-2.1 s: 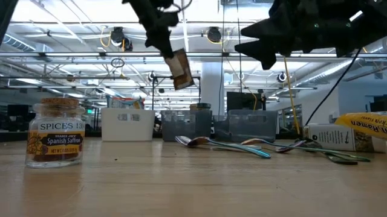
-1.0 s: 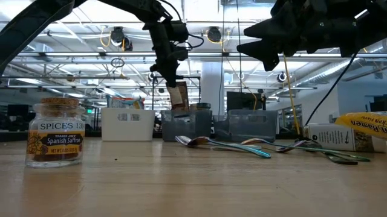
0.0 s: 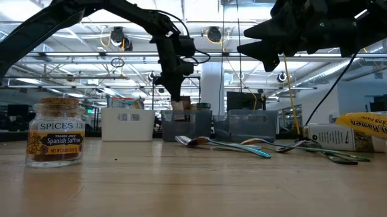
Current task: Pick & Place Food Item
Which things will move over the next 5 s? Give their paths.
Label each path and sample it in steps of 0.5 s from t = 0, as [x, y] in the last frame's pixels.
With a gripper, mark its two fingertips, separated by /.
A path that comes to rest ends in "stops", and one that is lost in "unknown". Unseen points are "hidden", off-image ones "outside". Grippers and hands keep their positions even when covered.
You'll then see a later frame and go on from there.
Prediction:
robot's left gripper: [178, 100]/[178, 100] [179, 106]/[179, 106] [178, 107]/[179, 107] [173, 106]/[178, 106] [179, 65]/[184, 62] [184, 42]/[187, 33] [206, 25]/[205, 12] [204, 13]/outside [204, 12]/outside [201, 37]/[203, 29] [195, 64]/[198, 58]
robot's right gripper: [244, 34]/[238, 49] [244, 35]/[238, 49] [244, 36]/[238, 50] [245, 38]/[238, 51] [244, 58]/[240, 67] [246, 63]/[241, 71] [245, 62]/[241, 71] [242, 50]/[238, 61] [230, 65]/[228, 76] [227, 63]/[225, 71] [232, 51]/[234, 55]

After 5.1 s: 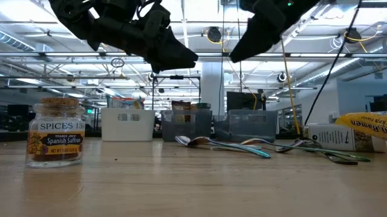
iridescent spoon with golden bowl: [305, 149] [305, 149] [319, 150] [323, 148] [322, 131] [309, 93] [280, 64] [261, 46] [257, 46] [254, 50] [253, 52]
robot's left gripper: [196, 64]/[197, 58] [195, 67]/[197, 61] [194, 68]/[196, 62] [196, 63]/[198, 57] [197, 60]/[199, 52] [193, 68]/[194, 59] [196, 53]/[193, 39] [198, 41]/[195, 25] [202, 46]/[201, 30] [201, 40]/[201, 36] [200, 41]/[200, 41]
robot's right gripper: [231, 59]/[233, 63] [239, 116]/[243, 119] [257, 146]/[263, 144] [260, 145]/[265, 144] [266, 143]/[266, 143] [242, 88]/[242, 88] [210, 49]/[210, 50] [207, 45]/[207, 45] [202, 43]/[202, 43] stops

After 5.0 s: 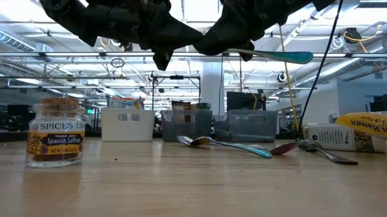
iridescent spoon with golden bowl: [253, 52] [254, 49] [254, 50] [245, 76] [235, 90] [230, 90] [231, 88] [232, 87] stops
robot's left gripper: [200, 41]/[200, 41] [200, 43]/[200, 43] [200, 45]/[200, 45] [198, 60]/[198, 60] [197, 72]/[197, 72] [196, 74]/[196, 74] [197, 73]/[197, 73] [197, 72]/[197, 72] [197, 72]/[197, 72] [197, 72]/[198, 71] [197, 69]/[201, 62]
robot's right gripper: [199, 45]/[199, 45] [199, 45]/[199, 46] [196, 38]/[199, 48] [197, 39]/[201, 52] [203, 37]/[207, 45] [219, 61]/[224, 60] [218, 88]/[224, 82] [220, 92]/[225, 88] [224, 91]/[224, 91] [224, 91]/[224, 91] [227, 92]/[227, 92]

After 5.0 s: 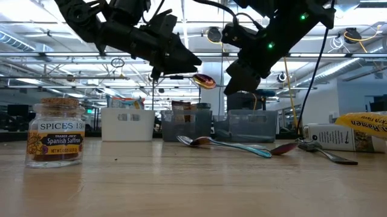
iridescent spoon with golden bowl: [234, 87] [246, 74] [246, 71] [243, 89] [241, 106] [241, 120] [243, 127] [243, 127] [243, 128] [243, 130] [243, 132]
robot's left gripper: [197, 69]/[201, 62] [198, 68]/[202, 61] [194, 35]/[197, 26] [174, 13]/[175, 3] [173, 16]/[175, 7] [173, 17]/[175, 7] [173, 21]/[174, 11] stops
robot's right gripper: [227, 92]/[227, 92] [238, 79]/[238, 79] [239, 76]/[239, 76] [236, 91]/[236, 91] [235, 111]/[235, 111] [233, 121]/[233, 121] [236, 129]/[236, 129] [237, 129]/[237, 129] [238, 130]/[238, 130] [237, 129]/[237, 129] [234, 135]/[234, 135]

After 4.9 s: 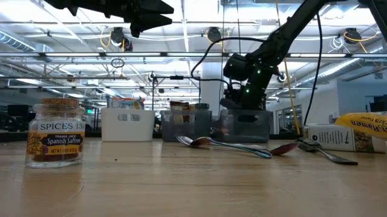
robot's left gripper: [173, 21]/[174, 11] [173, 21]/[174, 11] [173, 21]/[174, 11] [173, 22]/[174, 12] [172, 23]/[174, 14] [174, 27]/[175, 18] [190, 64]/[192, 54] [209, 87]/[211, 78] [198, 110]/[199, 107] [190, 121]/[187, 125] [200, 137]/[198, 147]
robot's right gripper: [236, 134]/[236, 134] [233, 134]/[234, 134] [232, 134]/[235, 135] [227, 109]/[232, 110] [238, 47]/[241, 51] [253, 22]/[251, 30] [272, 21]/[266, 31] [267, 69]/[261, 76] [262, 78]/[257, 85] [238, 88]/[233, 95] [239, 92]/[234, 100]

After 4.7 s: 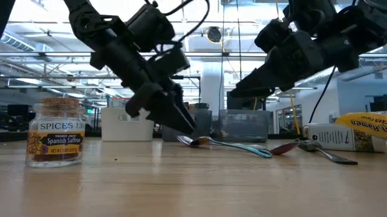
iridescent spoon with purple bowl: [230, 146] [230, 146] [234, 132] [237, 119] [238, 101] [233, 77] [231, 74] [229, 71] stops
robot's left gripper: [195, 127]/[192, 132] [204, 136]/[203, 148] [202, 138]/[202, 142] [203, 125]/[202, 126] [203, 97]/[203, 97] [204, 87]/[205, 87] [201, 76]/[201, 76] stops
robot's right gripper: [237, 88]/[231, 95] [240, 93]/[234, 100] [240, 94]/[235, 101] [240, 94]/[235, 101] [249, 76]/[245, 74] [246, 61]/[245, 53] [231, 70]/[229, 61] [229, 76]/[228, 66] [229, 74]/[229, 68] [230, 73]/[229, 72] [230, 73]/[230, 72]

